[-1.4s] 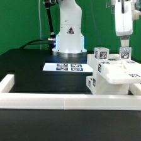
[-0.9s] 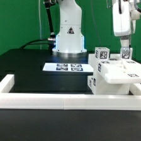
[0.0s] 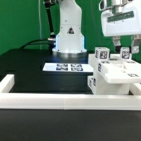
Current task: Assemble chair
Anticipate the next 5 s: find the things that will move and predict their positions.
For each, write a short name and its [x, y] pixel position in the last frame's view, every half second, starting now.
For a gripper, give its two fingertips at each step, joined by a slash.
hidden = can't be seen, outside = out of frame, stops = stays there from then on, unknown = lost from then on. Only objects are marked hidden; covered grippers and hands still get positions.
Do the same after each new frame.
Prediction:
white tagged cube nut: [126, 54] [126, 54] [126, 54] [126, 54] [125, 54] [126, 54] [127, 54] [128, 54] [129, 53] [129, 54] [120, 52]
white tagged cube nut: [102, 54] [102, 54] [102, 54] [102, 54] [102, 54] [102, 54] [103, 54] [104, 53] [104, 51] [104, 48] [95, 51]
white chair backrest: [121, 71] [121, 71] [121, 71] [121, 71] [121, 71] [121, 70] [121, 70] [120, 70] [116, 69] [111, 67] [106, 69]
white chair seat: [109, 76] [109, 76] [109, 76] [109, 76] [109, 76] [109, 76] [110, 76] [111, 75] [112, 74] [111, 71] [106, 72]
gripper: [119, 52]/[133, 52] [115, 53]/[136, 53] [114, 52]/[139, 53] [121, 53]/[132, 53] [122, 53]/[132, 53] [122, 52]/[131, 53] [124, 52]/[131, 53] [127, 52]/[131, 54] [130, 52]/[131, 54] [132, 52]/[131, 54] [133, 51]/[131, 54]

